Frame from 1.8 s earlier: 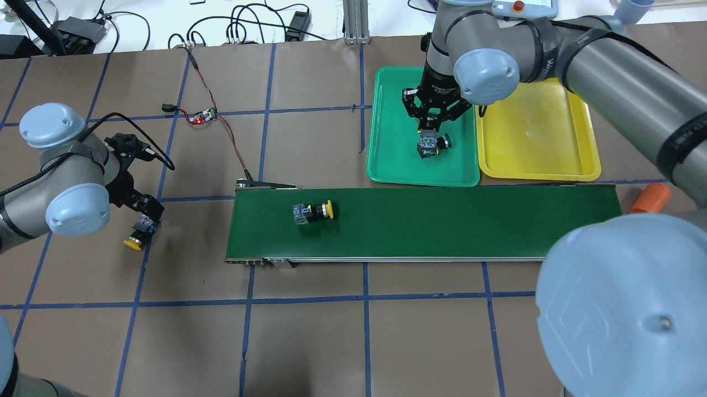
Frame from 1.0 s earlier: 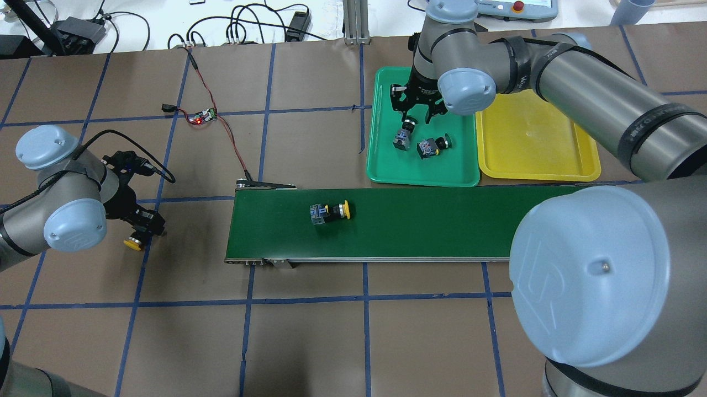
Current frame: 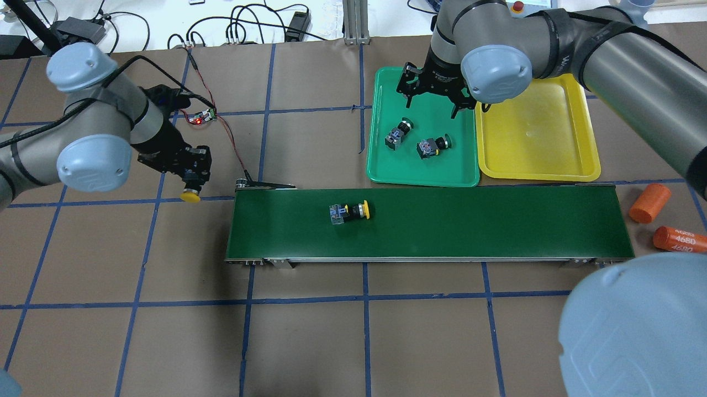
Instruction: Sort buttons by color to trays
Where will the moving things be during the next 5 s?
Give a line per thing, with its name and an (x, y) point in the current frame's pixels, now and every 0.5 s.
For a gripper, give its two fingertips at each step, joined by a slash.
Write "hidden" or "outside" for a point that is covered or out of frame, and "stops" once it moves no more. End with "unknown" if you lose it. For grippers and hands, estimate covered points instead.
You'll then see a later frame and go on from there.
yellow push button: (349, 212) (359, 212) (369, 212) (379, 212) (389, 212) (398, 212) (405, 213) (420, 197) (462, 161) (513, 134) (532, 132)
yellow push button: (193, 183) (226, 194) (258, 205) (281, 211) (290, 211) (299, 212) (306, 212) (315, 212) (327, 212) (337, 212) (345, 212)
robot's left gripper: (191, 178)/(208, 178) (252, 194)/(270, 192) (258, 205)/(289, 202) (237, 178)/(283, 175) (166, 154)/(219, 153) (135, 121)/(193, 115) (145, 111)/(203, 108) (131, 116)/(189, 111) stops
robot's right gripper: (411, 104)/(452, 114) (422, 119)/(462, 138) (429, 141)/(462, 171) (425, 163)/(449, 198) (403, 177)/(423, 212) (396, 186)/(415, 220) (395, 194)/(411, 223) (410, 196)/(418, 207) (450, 159)/(462, 167) (506, 135)/(520, 141) (525, 133)/(539, 137)

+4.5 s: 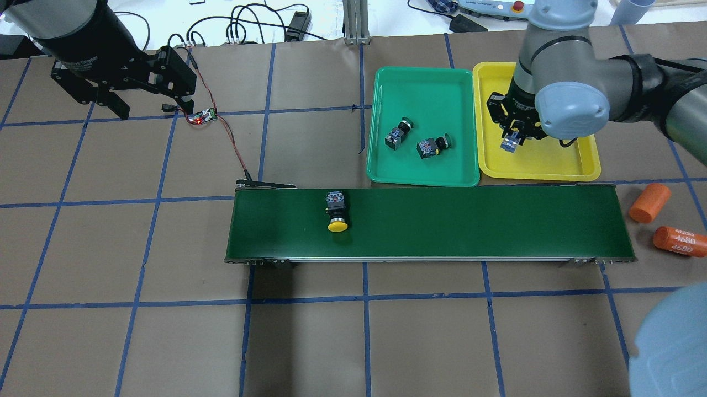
yellow push button: (515, 133) (532, 132) (528, 140) (526, 142) (526, 142) (526, 142) (526, 142) hidden (526, 142) (526, 142) hidden
yellow push button: (337, 212) (346, 212) (355, 212) (362, 212) (371, 212) (382, 212) (393, 212) (402, 212) (412, 212) (422, 212) (428, 213)
robot's right gripper: (507, 134)/(521, 140) (525, 133)/(540, 137) (518, 125)/(555, 136) (515, 124)/(559, 136) (524, 139)/(578, 149) (512, 159)/(567, 164) (472, 161)/(522, 161) (426, 170)/(471, 165) (407, 184)/(449, 179) (401, 193)/(443, 188) (413, 200)/(435, 197)

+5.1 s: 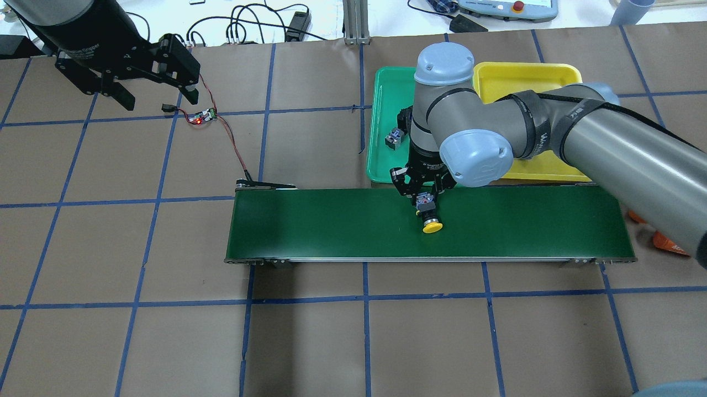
yellow push button: (429, 213) (452, 187) (495, 137) (499, 128) stops
robot's left gripper: (136, 106)/(194, 100) (139, 107)/(197, 98) (139, 107)/(197, 98) (138, 114)/(196, 105) (138, 118)/(196, 109) (135, 118)/(193, 109) (132, 118)/(191, 109) (133, 117)/(192, 109) (134, 116)/(193, 108) (129, 118)/(189, 109) (123, 97)/(182, 87)
robot's right gripper: (415, 200)/(433, 198) (437, 176)/(456, 174) (481, 125)/(501, 123) (491, 112)/(509, 111) (488, 107)/(522, 104) (500, 123)/(551, 119) (510, 167)/(574, 167) (504, 189)/(564, 188) (507, 176)/(568, 175) stops

